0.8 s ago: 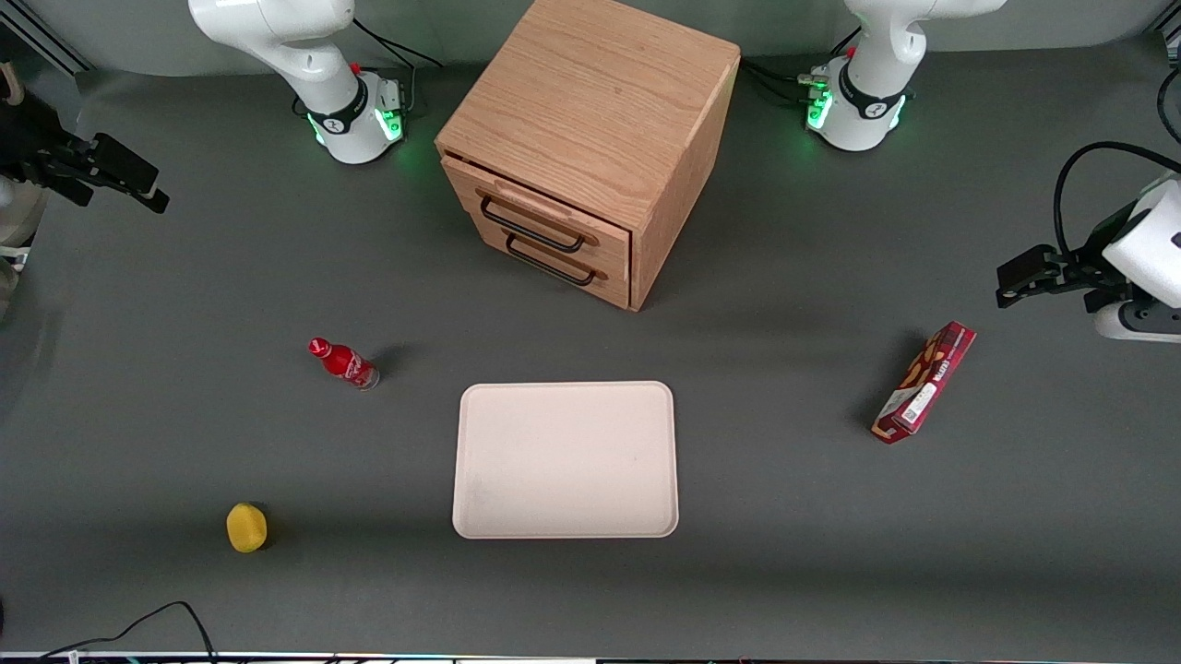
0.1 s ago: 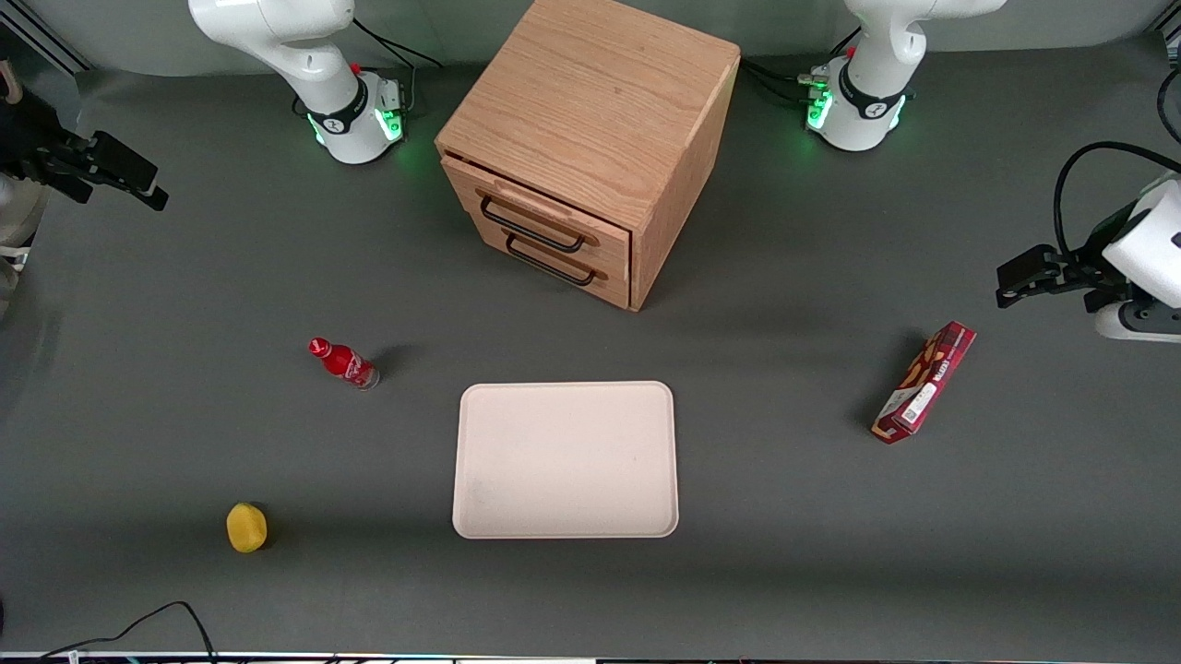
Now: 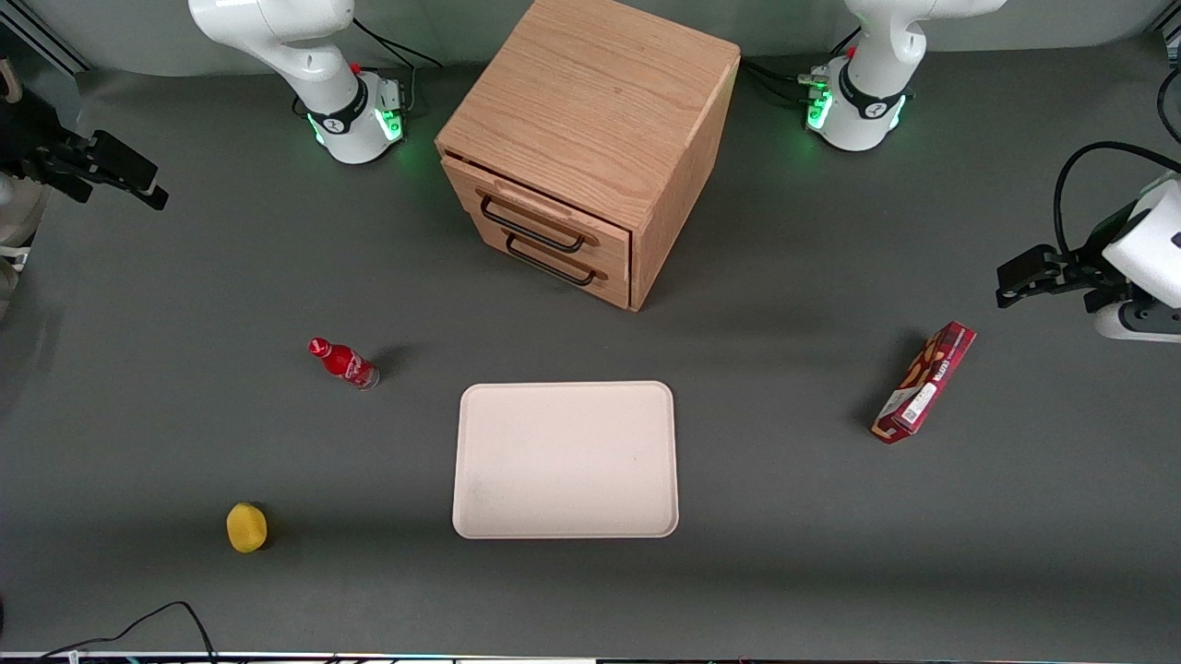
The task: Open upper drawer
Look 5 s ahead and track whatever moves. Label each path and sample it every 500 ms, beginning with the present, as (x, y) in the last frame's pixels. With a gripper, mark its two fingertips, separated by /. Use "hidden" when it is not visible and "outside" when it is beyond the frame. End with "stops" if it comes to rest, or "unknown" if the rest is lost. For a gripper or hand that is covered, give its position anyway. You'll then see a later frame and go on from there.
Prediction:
wooden upper drawer with black handle: (572, 160) (572, 160) (572, 160) (572, 160) (572, 160) (572, 160) (572, 160) (562, 178) (549, 202) (532, 230) (515, 258)
gripper: (91, 197)/(161, 204) (145, 184)/(221, 171) (311, 178)/(380, 139) (412, 216)/(461, 160) (485, 269)/(517, 213) (501, 275)/(531, 224) (505, 282)/(535, 233) (499, 291)/(528, 243) (476, 331)/(508, 285) (458, 366)/(492, 320) (433, 401)/(469, 356)

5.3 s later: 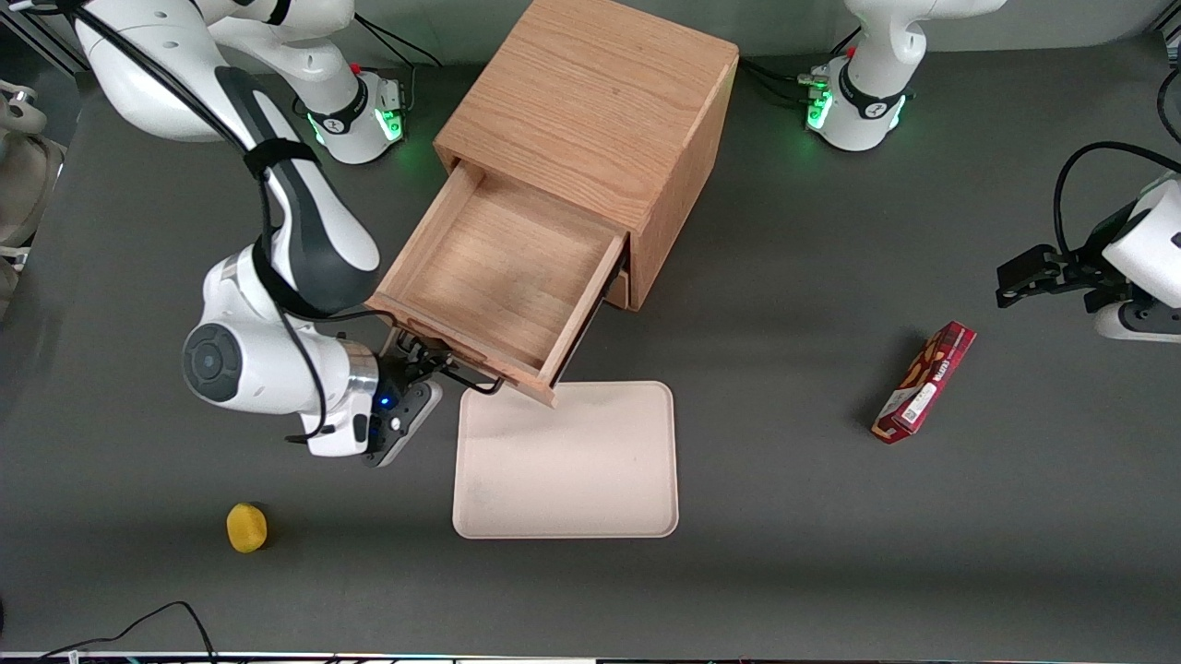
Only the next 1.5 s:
gripper: (417, 414)/(453, 369) (406, 415)/(441, 369) (353, 383)/(399, 331) (245, 253)/(320, 234)

